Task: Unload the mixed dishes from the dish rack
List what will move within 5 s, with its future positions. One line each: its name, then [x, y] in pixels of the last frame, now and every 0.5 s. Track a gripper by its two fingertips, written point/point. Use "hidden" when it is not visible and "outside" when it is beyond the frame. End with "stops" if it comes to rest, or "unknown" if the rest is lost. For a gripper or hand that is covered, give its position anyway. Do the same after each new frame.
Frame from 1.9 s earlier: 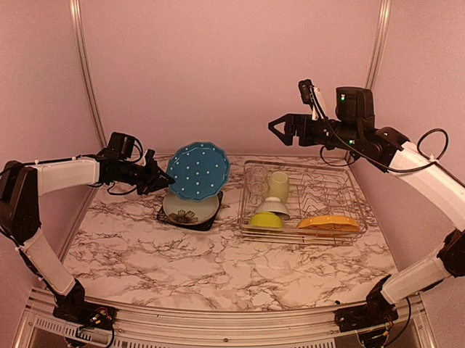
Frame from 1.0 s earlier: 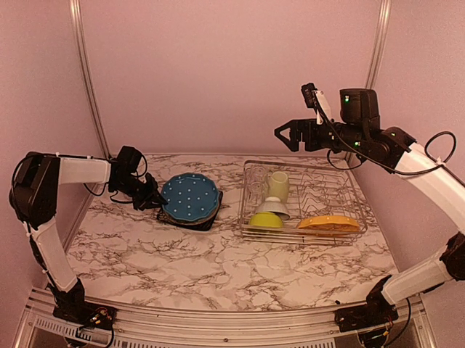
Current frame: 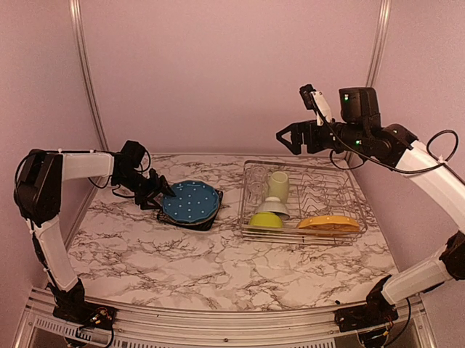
yellow polka-dot plate: [328, 225] [328, 225] [328, 225] [328, 225] [328, 226] [328, 226] [327, 227] [327, 225] [330, 222] [335, 215] [328, 185]
robot's left gripper: [160, 207]/[174, 196] [152, 197]/[172, 184] [153, 190]/[174, 179] [156, 190]/[178, 179] [159, 188]/[181, 177] [159, 187]/[181, 176] [159, 186]/[181, 175] [160, 186]/[181, 174] [160, 185]/[182, 174] [161, 181]/[182, 170] [160, 177]/[181, 166]
robot's right gripper: [278, 136]/[302, 130] [301, 146]/[325, 130] [318, 185]/[335, 154] [332, 218]/[344, 185] [335, 232]/[342, 199] [329, 228]/[332, 203] [328, 224]/[328, 209] [332, 215]/[332, 208] [336, 209]/[337, 202] [340, 200]/[340, 193] [342, 171]/[343, 165]

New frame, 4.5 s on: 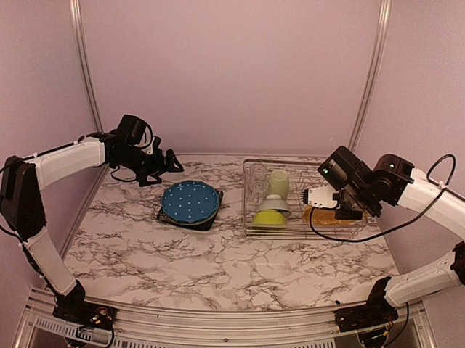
yellow polka-dot plate: [335, 215] [328, 184] [304, 165] [273, 152] [249, 143] [240, 140] [237, 144] [226, 152] [207, 163] [194, 183] [190, 197]
robot's left gripper: [161, 181]/[182, 170] [160, 177]/[181, 166] [151, 145]/[170, 134] [159, 136]/[175, 128] [181, 146]/[193, 141] [198, 148]/[207, 143] [203, 145]/[207, 143] [204, 148]/[206, 147] [178, 166]/[180, 164] [165, 191]/[167, 190] [164, 197]/[165, 196]
robot's right gripper: [340, 200]/[340, 193] [342, 171]/[343, 165] [325, 144]/[329, 138] [287, 144]/[292, 141] [271, 133]/[275, 133] [263, 132]/[267, 133] [260, 139]/[264, 140] [259, 141]/[262, 142] [257, 131]/[274, 135] [278, 136]/[301, 140] [283, 136]/[307, 138]

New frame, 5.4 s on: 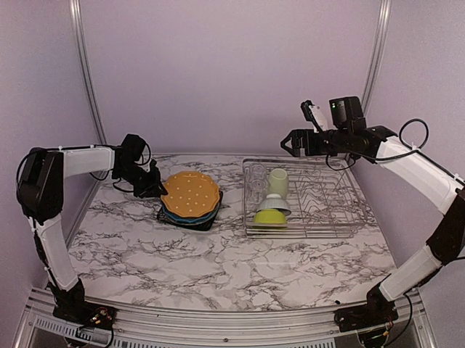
pale green mug: [278, 184] [278, 184] [278, 184] [278, 184] [278, 184] [278, 184] [278, 185] [279, 185] [282, 184] [286, 175] [285, 151]
robot's left gripper: [164, 194]/[166, 194] [162, 196]/[165, 194] [158, 194]/[167, 190] [147, 179]/[169, 171] [135, 154]/[159, 146] [132, 148]/[155, 139] [134, 147]/[157, 138] [136, 148]/[159, 138] [136, 148]/[158, 138] [137, 146]/[159, 136] [142, 143]/[162, 134]
robot's right gripper: [282, 144]/[305, 144] [279, 146]/[302, 144] [277, 148]/[299, 145] [274, 164]/[296, 158] [274, 178]/[293, 172] [272, 181]/[290, 176] [271, 183]/[289, 178] [272, 187]/[290, 181] [274, 186]/[291, 181] [282, 173]/[300, 170] [278, 148]/[295, 147]

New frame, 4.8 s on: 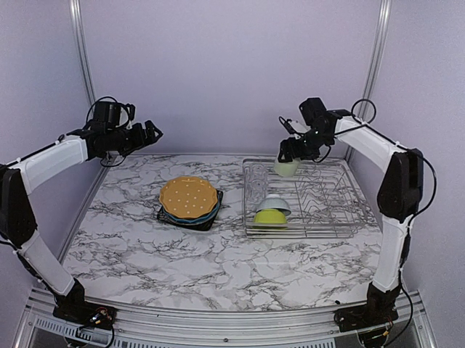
pale green mug: [288, 162] [279, 135] [271, 135] [255, 149] [242, 164] [237, 174] [232, 183] [232, 188] [224, 185] [190, 152] [146, 112]
robot's left gripper: [140, 144]/[161, 134] [142, 133]/[163, 131] [152, 130]/[175, 150] [168, 129]/[189, 166] [189, 150]/[201, 182] [203, 164]/[208, 185] [209, 173]/[210, 183] [210, 177]/[211, 181] [205, 185]/[206, 189] [170, 146]/[173, 149] [141, 133]/[144, 134]
robot's right gripper: [280, 160]/[297, 158] [275, 132]/[289, 135] [273, 128]/[280, 139] [253, 141]/[255, 159] [250, 159]/[250, 180] [241, 168]/[241, 189] [237, 170]/[235, 192] [236, 173]/[236, 196] [251, 139]/[252, 166] [279, 111]/[285, 131] [294, 106]/[310, 116]

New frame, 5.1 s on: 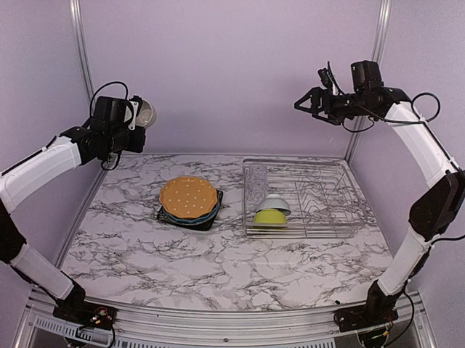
pale green mug: [142, 115] [138, 148] [140, 158] [141, 167] stops
clear drinking glass: [256, 191] [256, 191] [256, 191] [256, 191] [256, 191] [256, 191] [256, 191] [256, 191] [256, 191] [256, 191] [252, 166]
robot's left gripper: [139, 135]/[142, 136] [136, 164]/[139, 164] [137, 180]/[139, 180] [139, 182]/[141, 182] [136, 180]/[146, 179] [125, 168]/[148, 165] [114, 151]/[138, 147] [110, 149]/[135, 144] [110, 151]/[135, 146] [109, 153]/[134, 147] [105, 148]/[129, 142]
robot's right gripper: [295, 106]/[312, 115] [304, 108]/[324, 114] [298, 117]/[316, 122] [296, 120]/[313, 125] [296, 121]/[313, 127] [290, 133]/[308, 136] [256, 174]/[276, 170] [252, 191]/[271, 185] [250, 196]/[267, 190] [250, 194]/[265, 188] [252, 178]/[268, 174]

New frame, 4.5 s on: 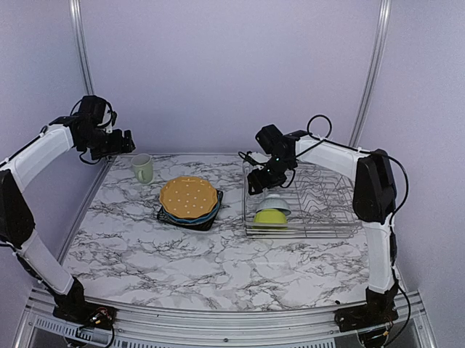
clear drinking glass: [256, 191] [252, 163] [248, 135] [242, 113] [231, 116] [224, 119] [220, 118] [191, 115] [154, 130] [141, 168] [141, 193]
robot's left gripper: [109, 153]/[134, 147] [104, 148]/[129, 142] [112, 146]/[134, 142] [136, 116]/[158, 127] [163, 101]/[185, 122] [195, 102]/[205, 114] [200, 107]/[201, 109] [172, 105]/[172, 106] [136, 130]/[137, 130] [128, 170]/[128, 169] [129, 188]/[129, 187]
robot's right gripper: [250, 194]/[265, 188] [253, 175]/[268, 171] [256, 133]/[269, 135] [250, 105]/[252, 115] [239, 108]/[235, 123] [236, 110]/[230, 125] [236, 107]/[230, 125] [254, 101]/[249, 122] [260, 109]/[264, 124] [264, 130]/[280, 137] [292, 124]/[316, 124]

